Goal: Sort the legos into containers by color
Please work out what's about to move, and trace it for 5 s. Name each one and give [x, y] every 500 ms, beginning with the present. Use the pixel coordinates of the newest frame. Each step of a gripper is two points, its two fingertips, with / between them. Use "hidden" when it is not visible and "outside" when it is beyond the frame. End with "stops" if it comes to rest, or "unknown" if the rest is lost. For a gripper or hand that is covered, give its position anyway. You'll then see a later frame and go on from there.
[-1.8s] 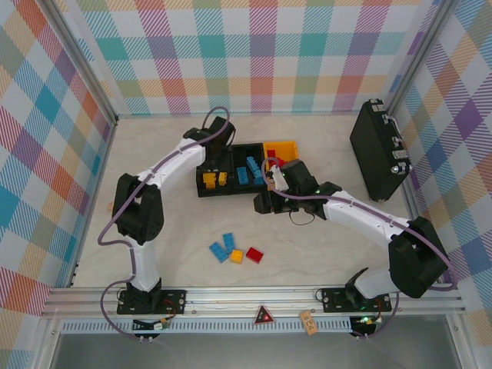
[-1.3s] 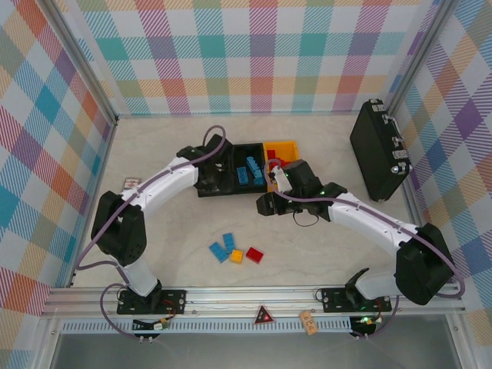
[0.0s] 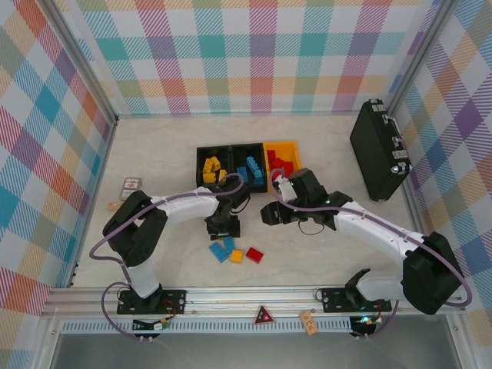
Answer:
blue rectangular lego brick: [228, 242] [233, 226] [241, 194] [246, 168] [244, 159] [242, 160] stops
robot's left gripper: [221, 238]/[233, 237] [229, 225]/[236, 224] [234, 186]/[242, 185] [242, 160]/[249, 159] [238, 147]/[245, 148] [234, 147]/[246, 148] [232, 150]/[245, 151] [224, 173]/[237, 173] [207, 216]/[221, 214] [199, 227]/[213, 224] [202, 226]/[216, 222]
robot's right gripper: [262, 216]/[274, 213] [263, 216]/[274, 213] [265, 213]/[277, 210] [266, 212]/[278, 210] [268, 211]/[280, 209] [269, 211]/[281, 209] [268, 210]/[280, 208] [264, 217]/[276, 213] [250, 248]/[262, 238] [252, 261]/[262, 250] [256, 250]/[262, 245]

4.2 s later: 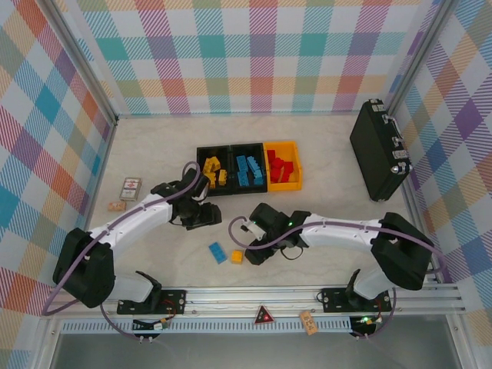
blue rectangular lego brick: [218, 252] [218, 252] [218, 252] [218, 252] [218, 252] [218, 252] [218, 252] [218, 252] [218, 252] [216, 249] [217, 234]
robot's left gripper: [202, 224]/[216, 220] [199, 227]/[213, 224] [206, 224]/[220, 219] [228, 208]/[241, 204] [234, 205]/[247, 201] [234, 204]/[247, 201] [233, 205]/[246, 201] [217, 214]/[232, 210] [207, 241]/[225, 236] [209, 253]/[220, 251] [211, 236]/[219, 234]
robot's right gripper: [250, 257]/[261, 246] [255, 259]/[262, 251] [264, 230]/[271, 226] [278, 186]/[286, 186] [284, 169]/[292, 169] [284, 156]/[294, 156] [284, 156]/[296, 156] [281, 168]/[294, 168] [262, 205]/[274, 202] [262, 210]/[273, 207] [263, 211]/[274, 208]

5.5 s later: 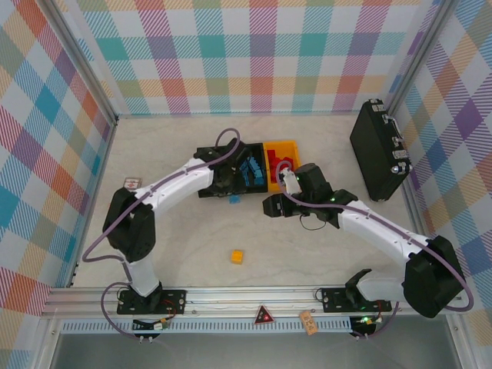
blue rectangular lego brick: [234, 194] [248, 171] [248, 172] [249, 175] stops
yellow square lego brick: [237, 257] [237, 257] [237, 257] [237, 257] [237, 257] [237, 257] [237, 257] [236, 257] [231, 243] [218, 204] [215, 173]
robot's left gripper: [229, 192]/[237, 191] [243, 169]/[251, 169] [243, 168]/[251, 168] [241, 166]/[255, 165] [238, 171]/[252, 170] [232, 206]/[246, 206] [230, 239]/[246, 241] [231, 253]/[246, 256] [229, 250]/[237, 252] [216, 207]/[224, 207] [210, 171]/[218, 170]
robot's right gripper: [263, 207]/[275, 205] [272, 198]/[285, 198] [272, 198]/[285, 198] [273, 198]/[286, 199] [273, 200]/[285, 201] [271, 214]/[282, 213] [269, 234]/[279, 233] [270, 238]/[281, 237] [270, 237]/[281, 236] [262, 215]/[273, 214] [257, 200]/[269, 200]

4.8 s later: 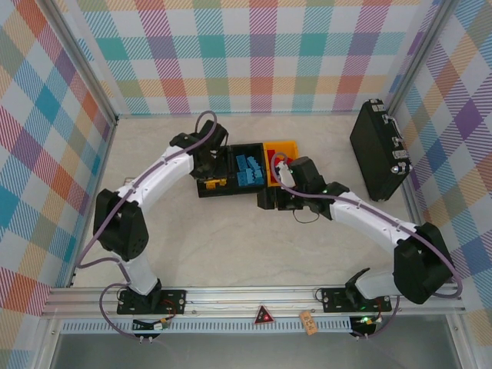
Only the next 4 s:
yellow square lego brick: [214, 178] [216, 163] [220, 158] stops
robot's left gripper: [210, 176]/[218, 175] [211, 161]/[219, 160] [215, 151]/[223, 149] [212, 155]/[225, 152] [207, 155]/[221, 151] [193, 170]/[216, 163] [155, 176]/[182, 167] [135, 181]/[163, 172] [140, 178]/[166, 170]
robot's right gripper: [257, 201]/[269, 201] [254, 191]/[266, 191] [251, 180]/[263, 180] [252, 180]/[264, 180] [254, 179]/[267, 180] [262, 172]/[285, 172] [297, 159]/[324, 161] [334, 178]/[362, 183] [331, 179]/[358, 181]

